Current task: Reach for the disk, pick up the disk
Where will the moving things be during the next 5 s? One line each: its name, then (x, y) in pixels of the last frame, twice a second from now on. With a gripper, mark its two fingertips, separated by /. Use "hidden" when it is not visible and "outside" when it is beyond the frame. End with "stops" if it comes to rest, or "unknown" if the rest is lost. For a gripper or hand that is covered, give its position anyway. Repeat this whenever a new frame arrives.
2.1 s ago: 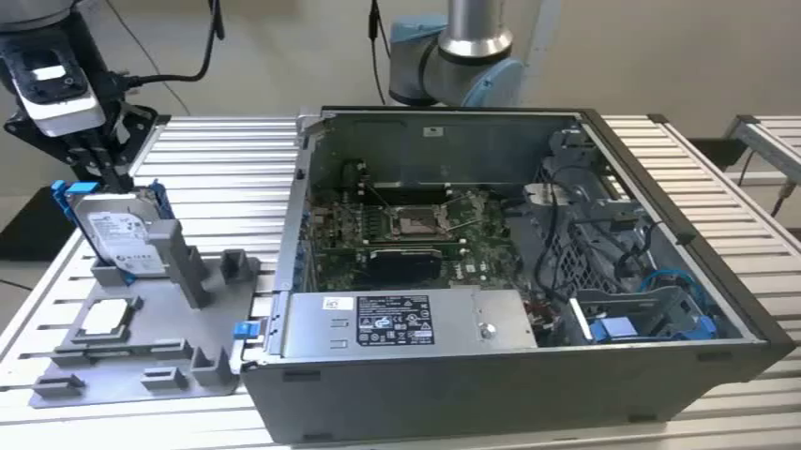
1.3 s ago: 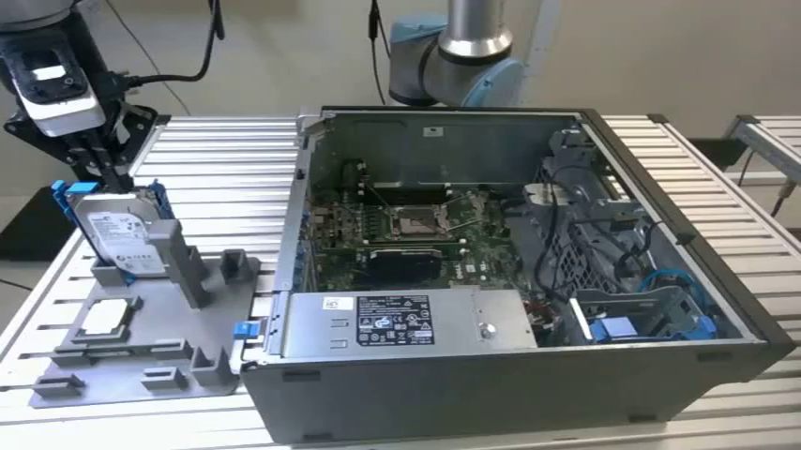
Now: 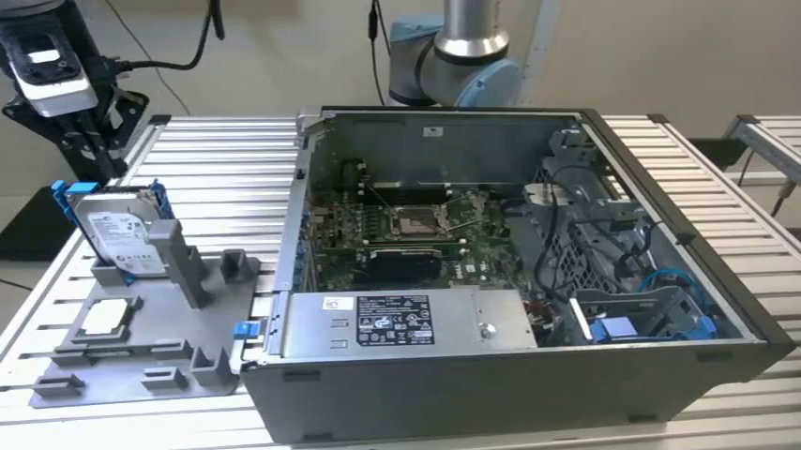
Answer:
black robot gripper: (109, 177)/(118, 175) (98, 180)/(107, 178) (88, 184)/(96, 182) stops

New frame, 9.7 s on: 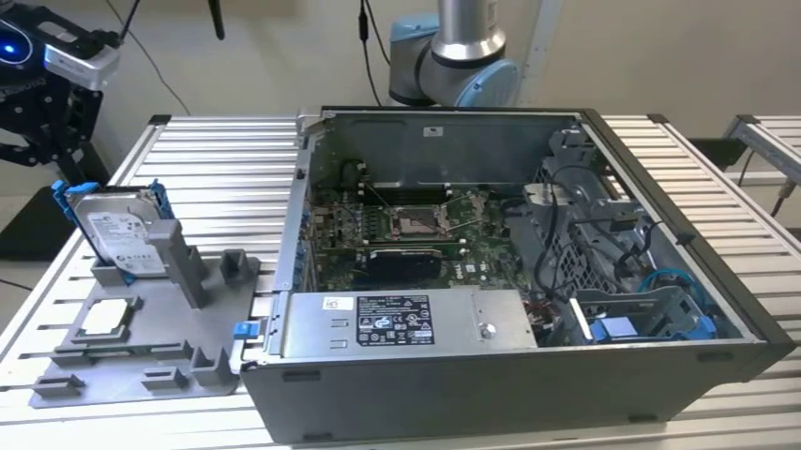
black robot gripper: (84, 189)/(90, 185) (84, 189)/(90, 185) (84, 189)/(90, 185) (84, 189)/(90, 185) (84, 189)/(90, 185) (84, 189)/(90, 185) (78, 192)/(92, 184) (71, 196)/(95, 182) (64, 200)/(98, 180) stops

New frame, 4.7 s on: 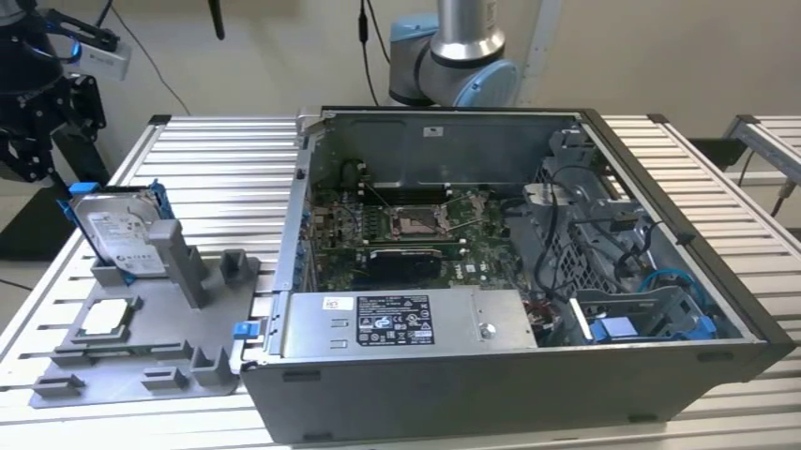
black robot gripper: (68, 204)/(101, 184) (68, 204)/(101, 184) (69, 205)/(102, 185) (72, 209)/(104, 187) (76, 213)/(107, 190) (79, 216)/(109, 193) (83, 220)/(113, 196) (87, 224)/(116, 200) (91, 228)/(119, 204) (94, 232)/(121, 207) (97, 236)/(124, 211)

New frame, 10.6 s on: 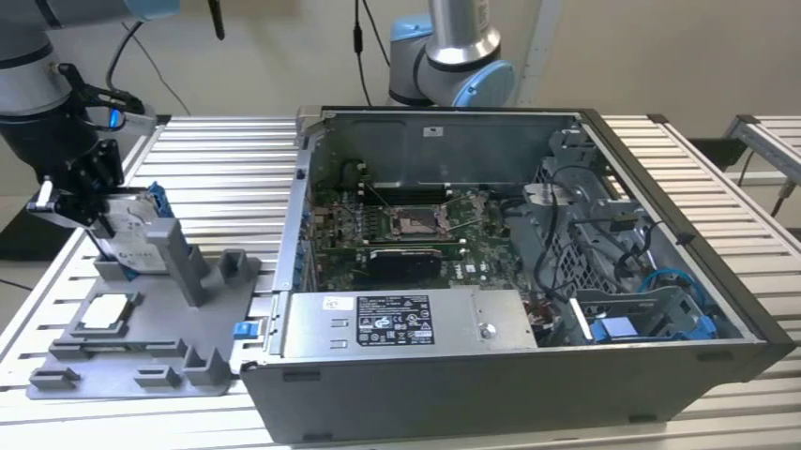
hard disk in blue caddy: (130, 229) (129, 228) (128, 225) (126, 220) (123, 216) (121, 211) (118, 206) (116, 202) (113, 196) (111, 190) (108, 185)
black robot gripper: (108, 238)/(120, 224) (107, 237)/(119, 223) (105, 234)/(117, 221) (102, 230)/(114, 216) (99, 226)/(111, 212) (96, 221)/(108, 207) (92, 215)/(105, 202) (89, 211)/(102, 197) (86, 206)/(98, 192) (82, 200)/(94, 186) (78, 194)/(91, 180)

